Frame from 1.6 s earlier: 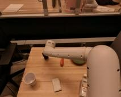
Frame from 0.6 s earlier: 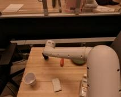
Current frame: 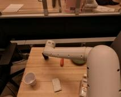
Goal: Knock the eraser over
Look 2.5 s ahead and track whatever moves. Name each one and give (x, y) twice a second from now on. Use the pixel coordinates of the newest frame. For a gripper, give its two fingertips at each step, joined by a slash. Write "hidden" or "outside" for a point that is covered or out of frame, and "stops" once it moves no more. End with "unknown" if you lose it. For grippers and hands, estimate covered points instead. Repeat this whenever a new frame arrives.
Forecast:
robot's right gripper: (46, 53)/(46, 53) (46, 53)/(46, 53) (46, 53)/(46, 53) (47, 54)/(45, 53) (50, 55)/(43, 51) (51, 56)/(41, 51)

